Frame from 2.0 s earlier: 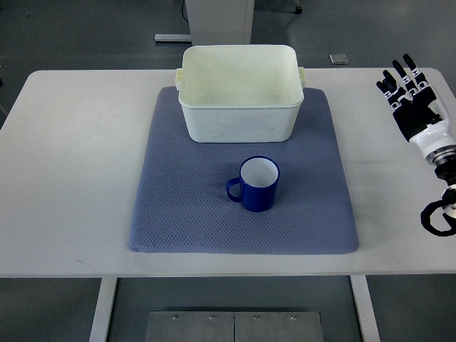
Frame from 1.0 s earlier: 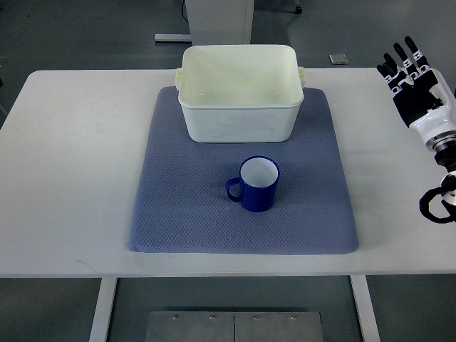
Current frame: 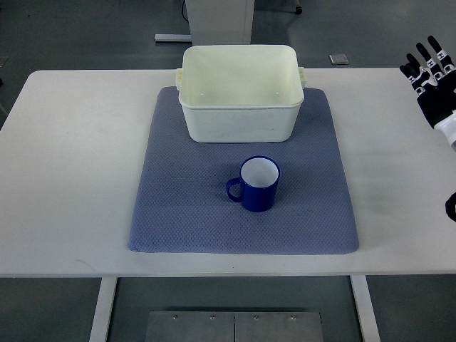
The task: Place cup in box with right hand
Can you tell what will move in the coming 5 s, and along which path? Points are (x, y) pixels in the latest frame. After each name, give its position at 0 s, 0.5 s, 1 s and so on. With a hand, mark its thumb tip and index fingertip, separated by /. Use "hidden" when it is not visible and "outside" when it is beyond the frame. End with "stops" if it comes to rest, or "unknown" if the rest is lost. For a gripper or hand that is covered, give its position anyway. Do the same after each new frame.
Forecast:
blue mug: (256, 184) (256, 184) (256, 184) (256, 184) (256, 184) (256, 184) (256, 184) (256, 184) (255, 184) (249, 187) (266, 175)
black and white robot hand: (401, 67)/(430, 37) (390, 110)/(411, 61) (375, 152)/(388, 87) (346, 188)/(354, 120) (309, 211)/(315, 146) (284, 211)/(292, 148) (263, 216)/(273, 152) (251, 209)/(264, 148) (242, 206)/(254, 148) (233, 202)/(239, 156) (247, 186)/(252, 145)

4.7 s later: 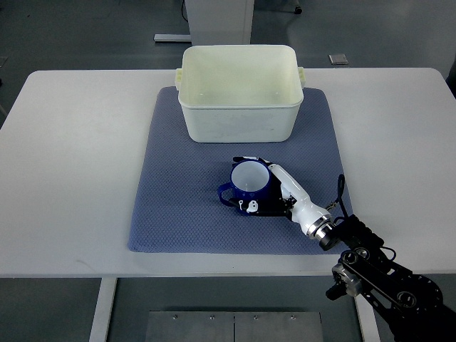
blue mug: (247, 187) (276, 168) (305, 148) (316, 109) (300, 69) (267, 51) (248, 60) (260, 57) (270, 56) (268, 73) (265, 93)
black and white robot hand: (229, 201)/(234, 158) (257, 178)/(262, 138) (284, 154)/(290, 118) (294, 113)/(301, 77) (277, 71)/(287, 35) (243, 49)/(259, 19) (225, 55)/(240, 32) (237, 51)/(253, 30) (246, 50)/(263, 29) (244, 47)/(268, 23) (239, 43)/(273, 16)

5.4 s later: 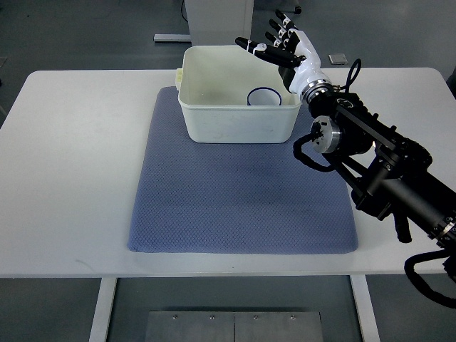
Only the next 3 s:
black and white robot hand: (236, 41)/(276, 11) (299, 32)/(337, 4) (353, 41)/(389, 16) (398, 64)/(430, 41) (413, 77)/(444, 56) (401, 88)/(430, 69) (385, 99)/(409, 84)

